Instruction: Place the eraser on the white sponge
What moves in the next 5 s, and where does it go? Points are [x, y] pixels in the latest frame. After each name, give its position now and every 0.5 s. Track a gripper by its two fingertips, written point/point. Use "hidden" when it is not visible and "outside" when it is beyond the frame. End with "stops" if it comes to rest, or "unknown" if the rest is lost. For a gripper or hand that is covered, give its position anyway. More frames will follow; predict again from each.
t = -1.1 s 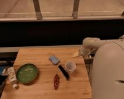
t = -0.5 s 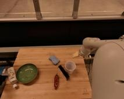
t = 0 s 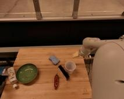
robot's right gripper: [73, 58]/[84, 58] [73, 58]/[84, 58] [73, 58]/[84, 58] [69, 58]/[80, 56] [64, 61]/[75, 57] [60, 65]/[70, 59] [59, 68]/[68, 62] [59, 69]/[68, 63] [58, 71]/[67, 64] [59, 70]/[65, 66] [62, 68]/[63, 67]

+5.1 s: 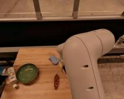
black and white eraser: [66, 71] [65, 66] [63, 62] [60, 61] [57, 61] [57, 60] [57, 59] [58, 59] [57, 59] [56, 60] [55, 60]
robot's right gripper: [63, 67]/[63, 66] [64, 60]/[65, 59] [60, 56]/[60, 56] [57, 56]/[57, 56] [53, 56]/[54, 56] [53, 56]/[53, 55] [54, 54]/[54, 54] [54, 54]/[55, 53] [52, 56]/[57, 52] [49, 58]/[57, 52] [49, 58]/[57, 52]

